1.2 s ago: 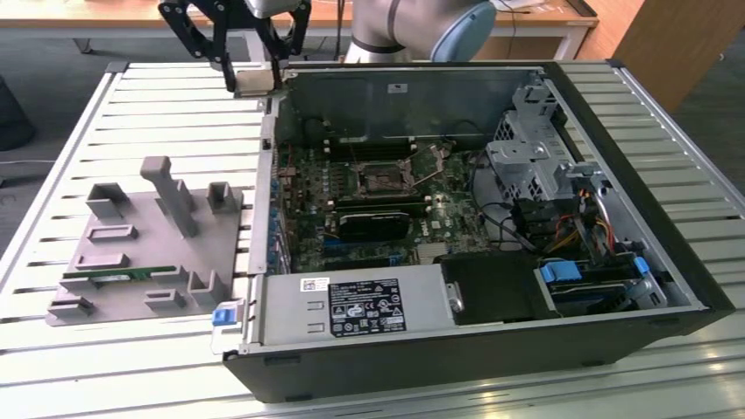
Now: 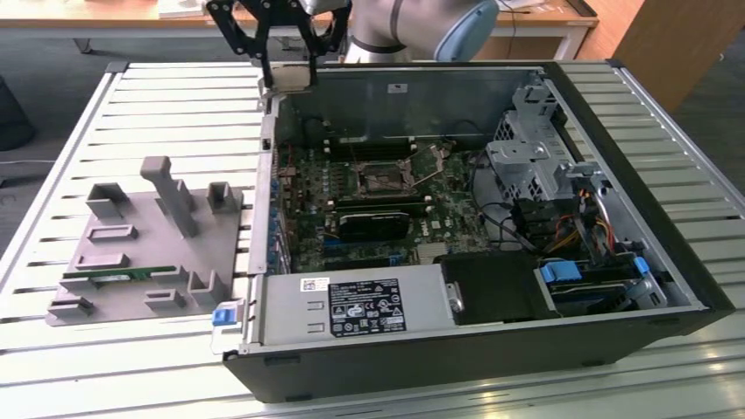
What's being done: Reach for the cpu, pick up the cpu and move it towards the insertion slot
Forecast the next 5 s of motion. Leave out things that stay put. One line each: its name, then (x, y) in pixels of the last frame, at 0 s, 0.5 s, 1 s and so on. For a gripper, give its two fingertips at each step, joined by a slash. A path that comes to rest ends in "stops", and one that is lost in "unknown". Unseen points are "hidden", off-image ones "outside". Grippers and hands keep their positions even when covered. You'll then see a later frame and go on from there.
silver square CPU: (290, 79) (304, 79) (315, 80) (325, 80) (335, 80) (345, 80) (355, 80) (364, 79) (371, 79) (377, 79) (383, 79)
black robot gripper: (269, 85)/(313, 83) (283, 85)/(327, 83) (294, 86)/(338, 84) (304, 87)/(347, 85) (314, 87)/(357, 85) (324, 87)/(367, 85) (334, 87)/(377, 84) (343, 86)/(386, 84) (350, 86)/(393, 84) (356, 86)/(399, 84) (362, 86)/(405, 84)

